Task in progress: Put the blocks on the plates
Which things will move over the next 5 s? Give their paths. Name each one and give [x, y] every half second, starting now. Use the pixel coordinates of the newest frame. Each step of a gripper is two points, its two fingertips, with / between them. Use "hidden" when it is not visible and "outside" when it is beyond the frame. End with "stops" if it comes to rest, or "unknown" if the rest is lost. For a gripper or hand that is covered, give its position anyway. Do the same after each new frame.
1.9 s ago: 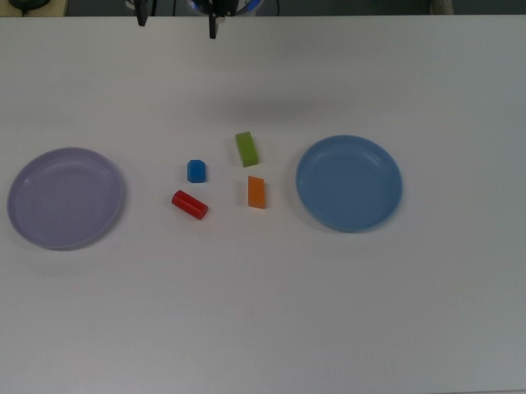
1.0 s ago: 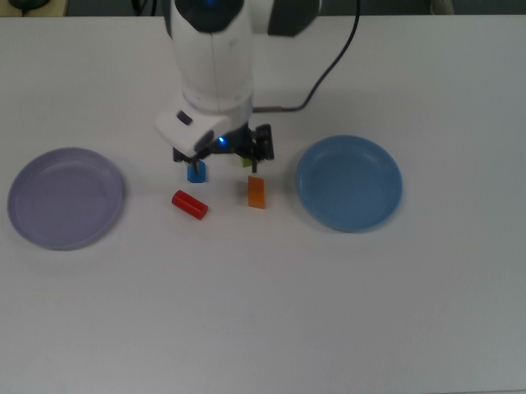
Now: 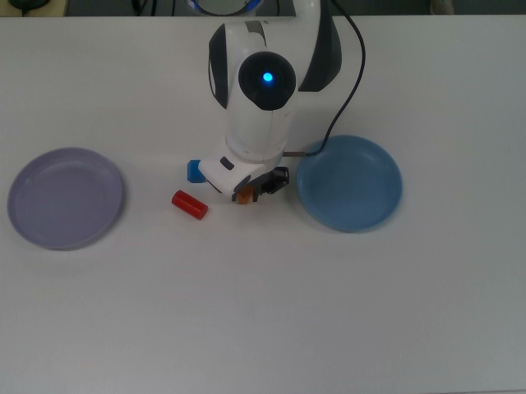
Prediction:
orange block: [245, 190] [248, 186] [249, 185] [250, 186] [251, 186] [245, 187] [248, 191] [290, 184] [321, 192] [339, 194] [340, 192]
gripper: [235, 198]/[255, 198] [230, 195]/[263, 195] [219, 179]/[266, 180] [216, 184]/[261, 177] [217, 187]/[261, 177] [230, 184]/[254, 183] [236, 188]/[252, 189] [280, 182]/[296, 178] [325, 193]/[341, 188] [309, 189]/[348, 176] [225, 137]/[271, 119]

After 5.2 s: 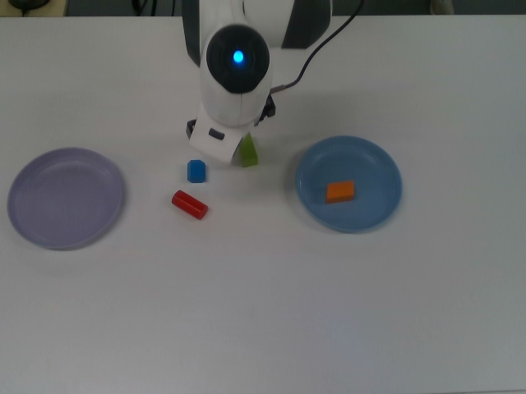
green block: [247, 149] [247, 149] hidden hidden [298, 155] [359, 176] stops
red cylinder block: [190, 204] [190, 204] [190, 204] [190, 204] [190, 204] [190, 204] [190, 204] [190, 204] [190, 204] [190, 204] [164, 207]
gripper: [208, 136]/[253, 120] [221, 152]/[255, 139] [230, 150]/[246, 144] [231, 150]/[245, 144] [299, 147]/[313, 141] [348, 171]/[364, 165] [313, 176]/[354, 164] [193, 194]/[239, 175] [176, 210]/[209, 186] [181, 205]/[196, 194] [152, 208]/[167, 199]

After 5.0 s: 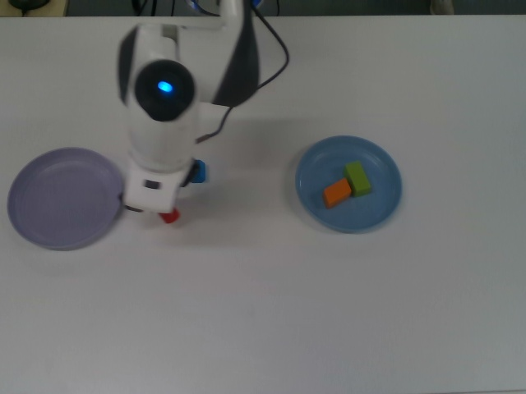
red cylinder block: [164, 207] [90, 198] [60, 193] stops
blue cube block: [196, 171] [196, 171] [196, 171] [196, 171] [196, 171] [194, 171] [187, 171] [183, 171] stops
gripper: [152, 208]/[167, 199] [57, 191]/[75, 183] [42, 189]/[67, 179] [60, 167]/[107, 148] [142, 149]/[190, 149] [172, 168]/[213, 170] [178, 169]/[194, 170] [154, 166]/[170, 168] [147, 163]/[178, 164] [142, 163]/[189, 162] [161, 172]/[194, 170]

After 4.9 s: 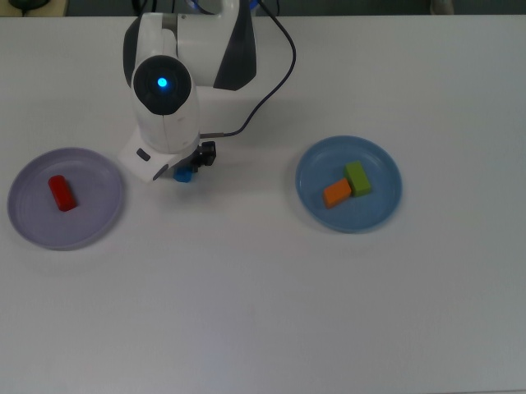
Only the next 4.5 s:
red cylinder block: [62, 193] [62, 193] [60, 195] [48, 207] [35, 215] stops
blue cube block: [183, 171] [177, 173] [113, 174] [71, 186] stops
gripper: [159, 171]/[195, 169] [167, 172]/[186, 171] [89, 167]/[110, 167] [62, 185]/[82, 186] [55, 185]/[91, 187] [124, 190]/[174, 199] [174, 116]/[230, 125] [193, 57]/[251, 74] [193, 13]/[256, 19] unknown

